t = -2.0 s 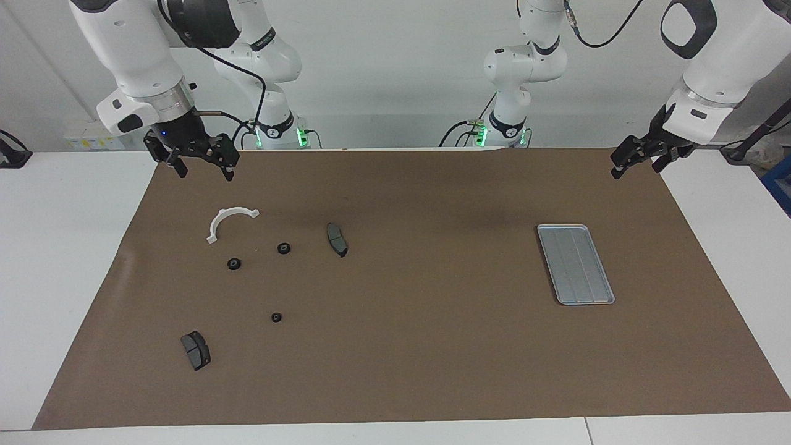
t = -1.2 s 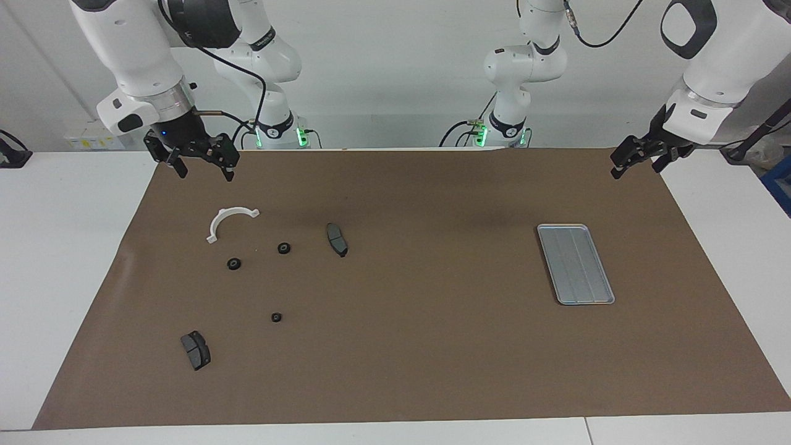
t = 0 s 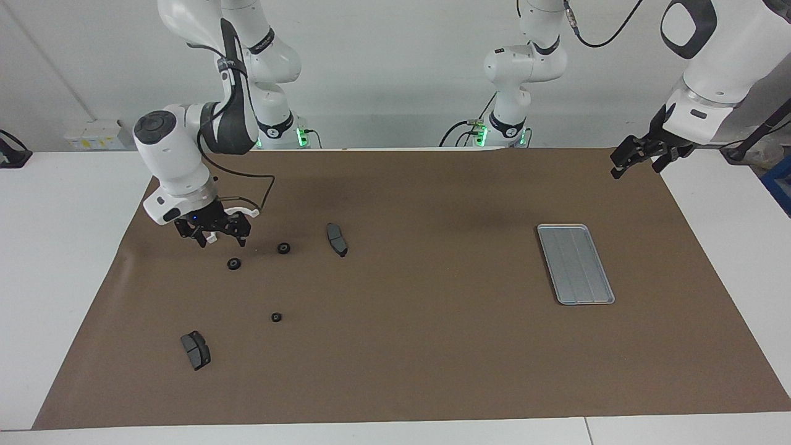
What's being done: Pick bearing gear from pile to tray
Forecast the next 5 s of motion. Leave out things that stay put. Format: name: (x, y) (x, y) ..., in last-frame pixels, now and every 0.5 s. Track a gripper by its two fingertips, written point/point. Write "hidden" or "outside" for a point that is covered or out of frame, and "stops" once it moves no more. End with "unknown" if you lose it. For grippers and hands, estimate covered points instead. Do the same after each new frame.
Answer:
black bearing gear: (234, 263) (234, 263) (234, 263) (234, 263) (241, 263) (282, 259) (341, 251) (381, 247) (398, 252) (407, 251) (409, 250)
robot's right gripper: (205, 244)/(241, 244) (210, 259)/(243, 258) (219, 262)/(242, 261) (222, 264)/(240, 263) (227, 266)/(240, 265) (279, 261)/(292, 261) (340, 252)/(352, 252) (375, 246)/(387, 246) (392, 255)/(404, 257) (402, 249)/(419, 251) (352, 253)/(387, 258)

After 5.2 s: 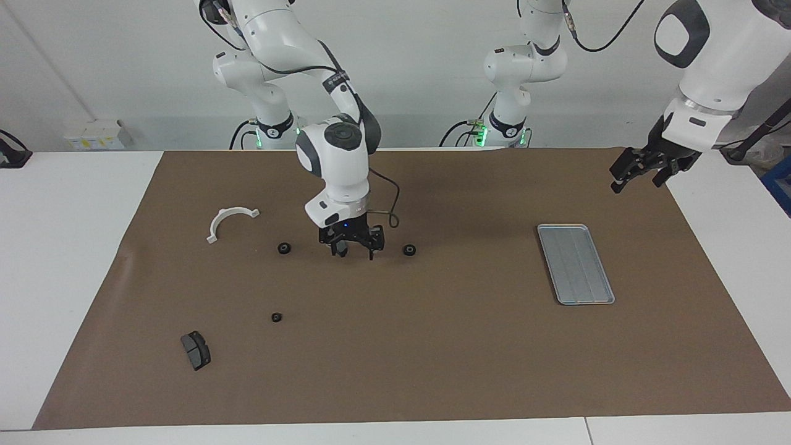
black bearing gear: (284, 248) (284, 248) (284, 248) (284, 248) (286, 247) (289, 251) (288, 256) (297, 257) (315, 257) (331, 253) (341, 251)
robot's left gripper: (618, 190)/(657, 184) (533, 244)/(568, 235) (437, 257)/(471, 247) (404, 258)/(437, 251) (398, 254)/(430, 248) (390, 249)/(421, 246) (392, 252)/(420, 251) (393, 254)/(419, 254) (396, 255)/(417, 255) (401, 255)/(415, 256) (403, 256)/(415, 256)
robot's right gripper: (334, 254)/(369, 258) (275, 254)/(310, 255) (264, 252)/(298, 251) (274, 250)/(296, 249) (281, 250)/(293, 250) (285, 254)/(298, 253) (283, 260)/(296, 259) (285, 261)/(298, 260) (309, 259)/(321, 260) (324, 256)/(337, 256) (334, 253)/(347, 253)

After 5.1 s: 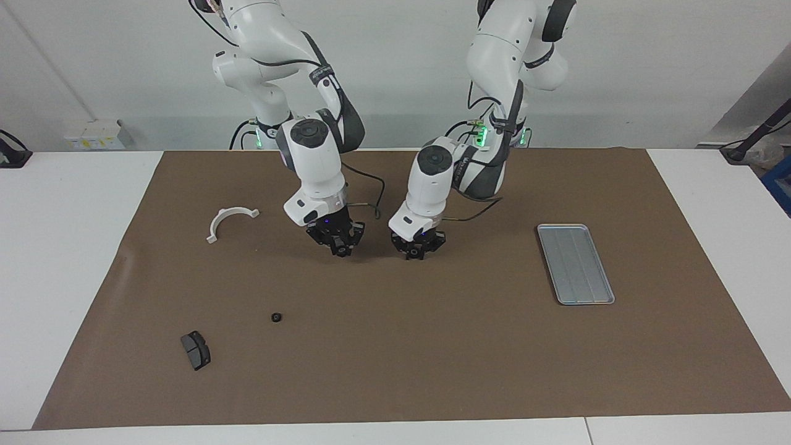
black bearing gear: (415, 253) (504, 276) (583, 268) (579, 269) (570, 271) stops
black bearing gear: (342, 251) (371, 248) (416, 244) stops
small black bearing gear: (276, 318) (276, 318) (276, 318) (276, 318) (276, 318) (276, 318) (276, 318) (279, 318) (291, 311) (310, 290) (331, 277)
robot's left gripper: (406, 258)/(418, 258) (508, 283)/(520, 281) (585, 276)/(597, 274) (573, 273)/(591, 271) (555, 278)/(584, 275) (461, 272)/(489, 265) (408, 254)/(436, 250) (411, 253)/(437, 249) (405, 250)/(430, 247) stops
robot's right gripper: (335, 253)/(348, 253) (365, 250)/(377, 251) (412, 246)/(424, 248) (397, 248)/(428, 252) (339, 278)/(373, 282) (273, 303)/(305, 304) (262, 313)/(284, 314) (272, 318)/(281, 318) (286, 313)/(295, 313) (304, 289)/(314, 289) (327, 278)/(336, 278)

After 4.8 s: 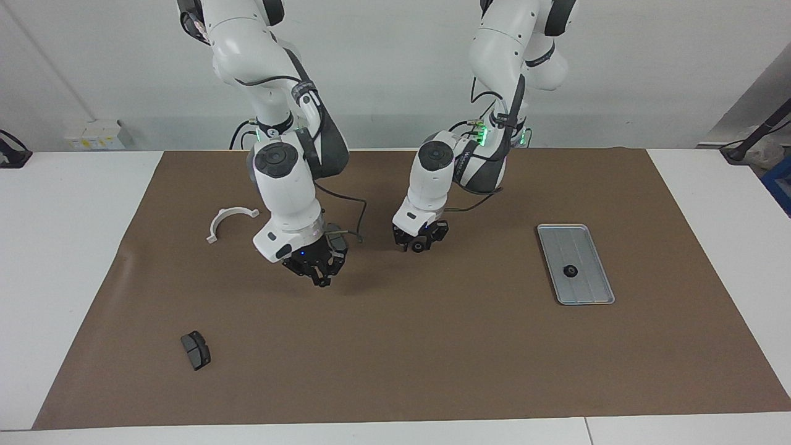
black bearing gear: (418, 246) (418, 246) (418, 246) (469, 252) (556, 262) (587, 257) (581, 252) stops
small black bearing gear: (323, 282) (344, 271) (364, 258) (384, 250) (402, 239) (408, 239) stops
robot's left gripper: (404, 250)/(425, 248) (409, 250)/(425, 249) (412, 250)/(424, 249) (445, 266)/(457, 264) (555, 277)/(567, 275) (591, 265)/(603, 265) (576, 255)/(591, 255) (563, 257)/(593, 257) (464, 246)/(493, 242) (402, 235)/(430, 232) (398, 238)/(425, 238)
robot's right gripper: (318, 282)/(328, 282) (339, 271)/(348, 271) (360, 259)/(369, 260) (378, 257)/(387, 257) (399, 243)/(407, 243) (392, 239)/(416, 240) (343, 257)/(377, 260) (271, 259)/(309, 263) (224, 216)/(266, 221) (181, 181)/(225, 186) (189, 178)/(232, 183)

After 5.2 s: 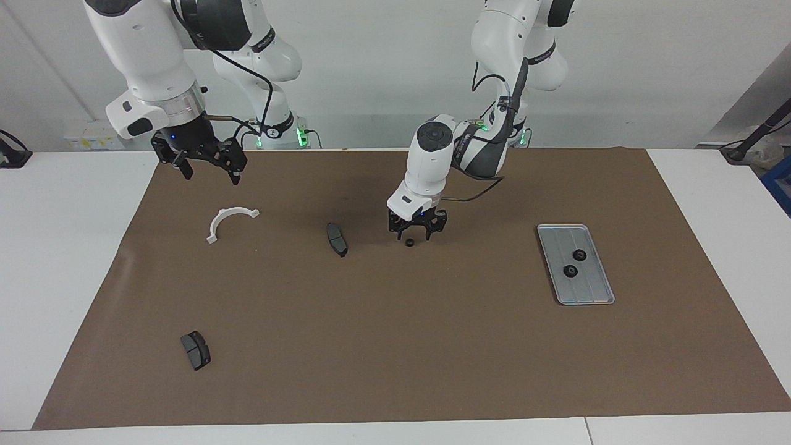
small black bearing gear: (409, 242) (409, 242) (409, 242) (409, 242) (409, 242) (409, 242) (409, 242) (437, 252) (514, 263) (577, 250) (563, 238)
robot's left gripper: (399, 238)/(425, 239) (400, 238)/(426, 239) (402, 238)/(428, 240) (397, 243)/(422, 245) (396, 242)/(417, 245) (400, 243)/(414, 244) (401, 242)/(410, 243) (416, 248)/(425, 248) (531, 277)/(540, 275) (578, 254)/(586, 253) (560, 239)/(569, 238)

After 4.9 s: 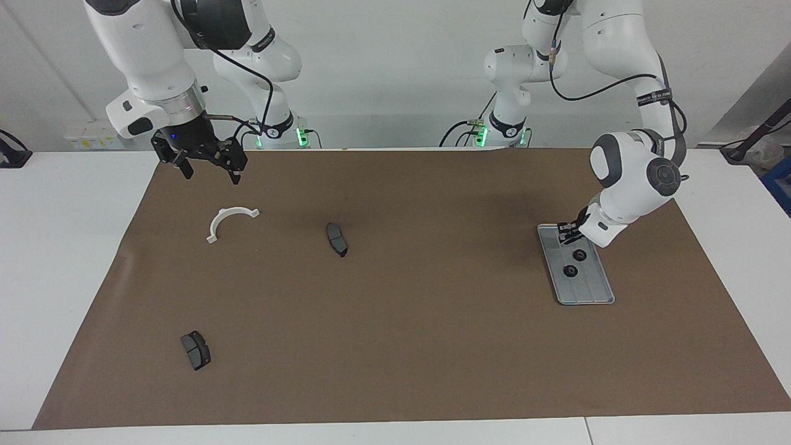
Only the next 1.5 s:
robot's left gripper: (562, 241)/(570, 240) (555, 240)/(575, 239) (577, 242)/(611, 241) (608, 192)/(648, 192)

